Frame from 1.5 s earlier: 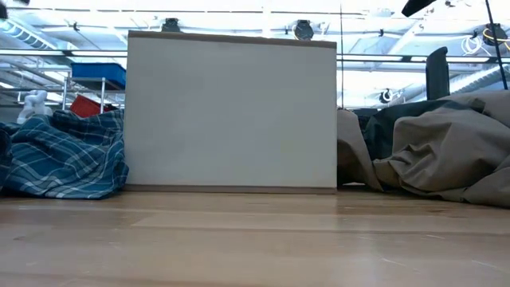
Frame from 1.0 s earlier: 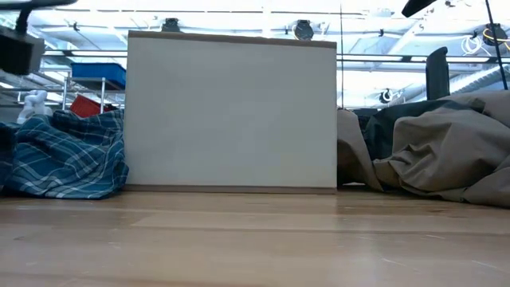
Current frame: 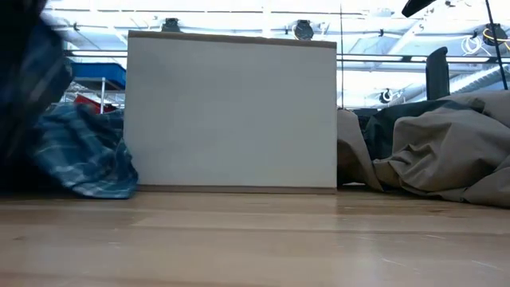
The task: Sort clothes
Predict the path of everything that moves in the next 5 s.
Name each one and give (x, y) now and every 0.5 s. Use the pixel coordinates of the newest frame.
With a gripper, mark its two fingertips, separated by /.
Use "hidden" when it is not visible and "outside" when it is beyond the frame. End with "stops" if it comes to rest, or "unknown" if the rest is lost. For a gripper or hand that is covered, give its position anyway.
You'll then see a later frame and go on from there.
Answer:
blue plaid shirt: (54, 124) (66, 118) (77, 113) (75, 115) (72, 112) (72, 114) (73, 117) (73, 120) (87, 134) (101, 149) (118, 160)
white fabric bin: (231, 112) (236, 111) (240, 110) (247, 108) (248, 108) (248, 109) stops
left gripper: (24, 52)/(18, 49) outside outside outside outside outside outside outside outside (88, 13)/(81, 11) (83, 22)/(65, 31)
right gripper: (402, 13)/(407, 17) outside outside outside (332, 78)/(337, 82) (312, 56)/(317, 60) (288, 28)/(291, 31) (263, 0)/(266, 3) (259, 1)/(263, 10) (256, 3)/(260, 16) (249, 24)/(256, 37)

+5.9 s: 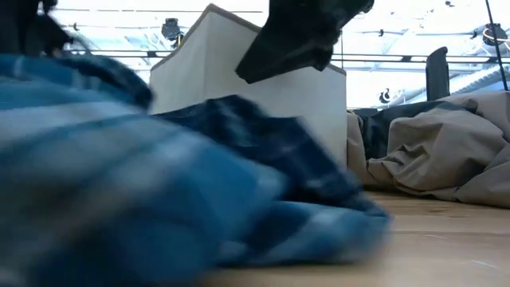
blue plaid shirt: (151, 179) (171, 171) (171, 171) (171, 171) (171, 171) (178, 168) (216, 140) (239, 84) (221, 45) (221, 43) (226, 48)
left gripper: (72, 41)/(28, 76) outside (86, 25)/(78, 26) (83, 44)/(72, 41) (73, 62)/(57, 60) (64, 76)/(44, 76) outside outside outside outside outside
right gripper: (237, 72)/(249, 82) (211, 10)/(222, 30) (199, 4)/(204, 13) (185, 16)/(197, 33) (208, 56)/(220, 67) (244, 96)/(256, 102) (275, 108)/(287, 116) outside outside outside outside

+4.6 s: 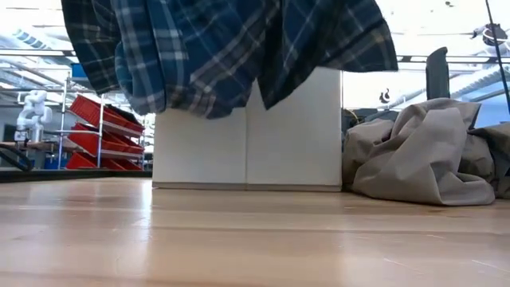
blue plaid shirt: (222, 44) (228, 49) (228, 53) (195, 44) (270, 91) (287, 118) (281, 136) (279, 143) stops

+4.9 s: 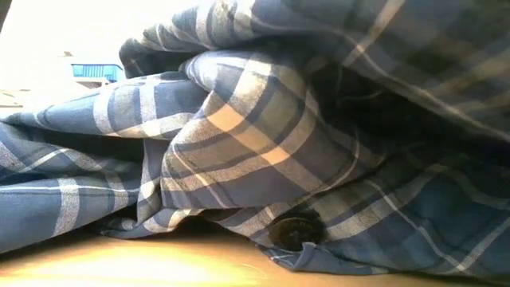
blue plaid shirt: (279, 143) (277, 142) (276, 140) (275, 140) (275, 140) (275, 140) (275, 140) (270, 135) (266, 124) (284, 107) (284, 97)

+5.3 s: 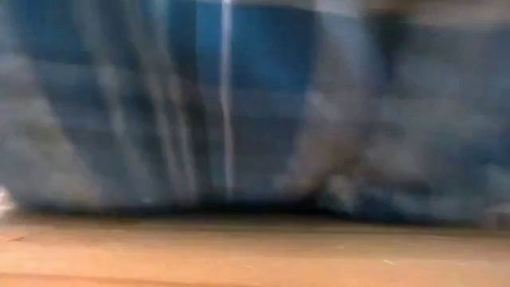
blue plaid shirt: (255, 112) (255, 122) (255, 133) (255, 143) (255, 143) (255, 143) (255, 143) (255, 143) (215, 128) (183, 116) (183, 116)

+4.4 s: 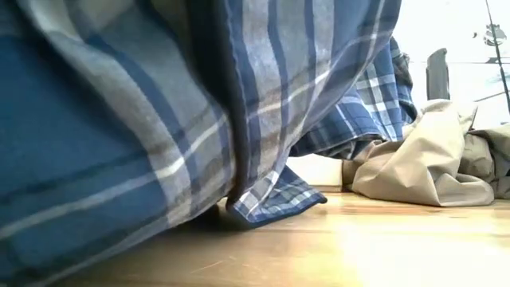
blue plaid shirt: (183, 116) (183, 116) (183, 116) (206, 135) (246, 143) (255, 143) (254, 143) (248, 143) (230, 143) (242, 143) (255, 143)

